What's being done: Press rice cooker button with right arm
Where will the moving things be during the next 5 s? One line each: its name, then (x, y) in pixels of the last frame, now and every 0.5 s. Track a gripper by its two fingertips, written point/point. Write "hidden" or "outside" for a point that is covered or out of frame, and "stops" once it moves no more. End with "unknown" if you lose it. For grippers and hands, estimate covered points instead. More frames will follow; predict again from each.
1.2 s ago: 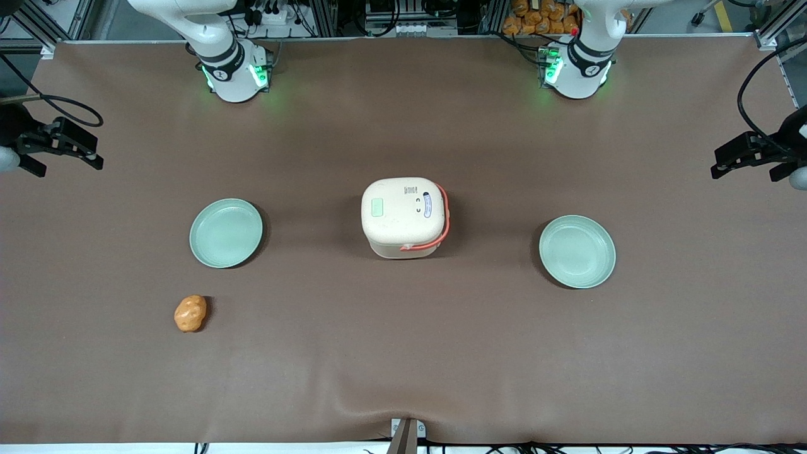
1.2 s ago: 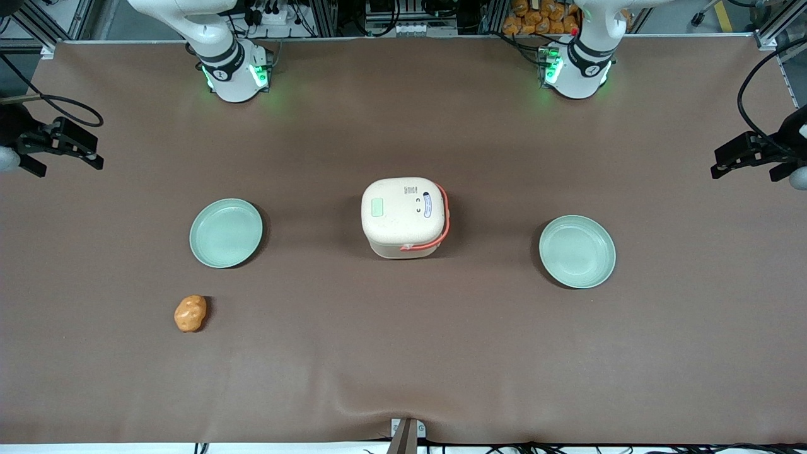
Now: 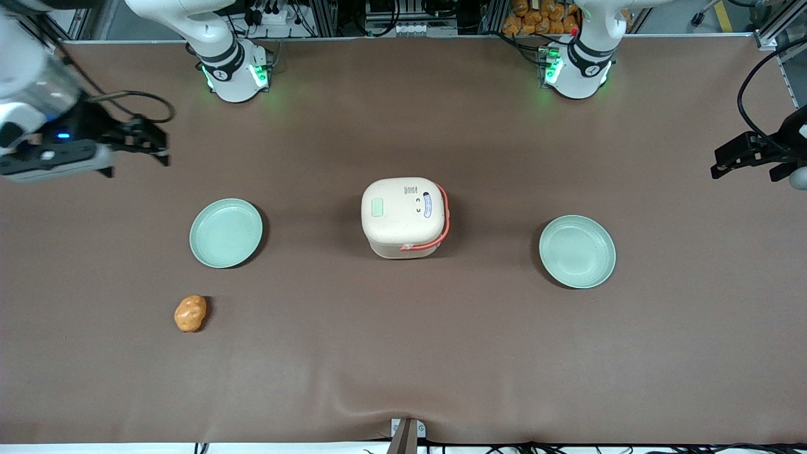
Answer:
gripper: (113, 173)/(165, 162) (195, 172)/(244, 165) (256, 178)/(285, 173) (299, 181)/(305, 180) (333, 189)/(337, 189) (345, 197)/(350, 197) (360, 199)/(365, 199) (367, 202)/(371, 202) (371, 205)/(375, 205) stops

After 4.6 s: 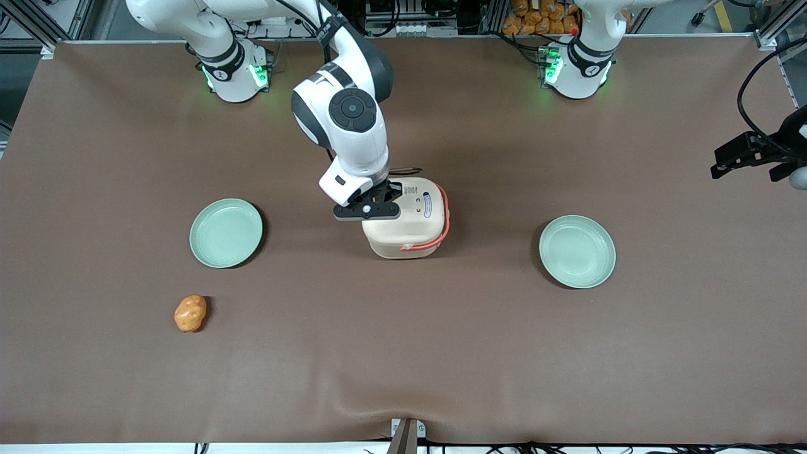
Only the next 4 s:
gripper: (373, 207)/(377, 207) (373, 209)/(378, 209) (375, 210)/(379, 210) (374, 210)/(380, 210) (340, 195)/(371, 196) (234, 161)/(284, 162) (82, 168)/(136, 163) (32, 167)/(86, 163) (51, 164)/(102, 160)

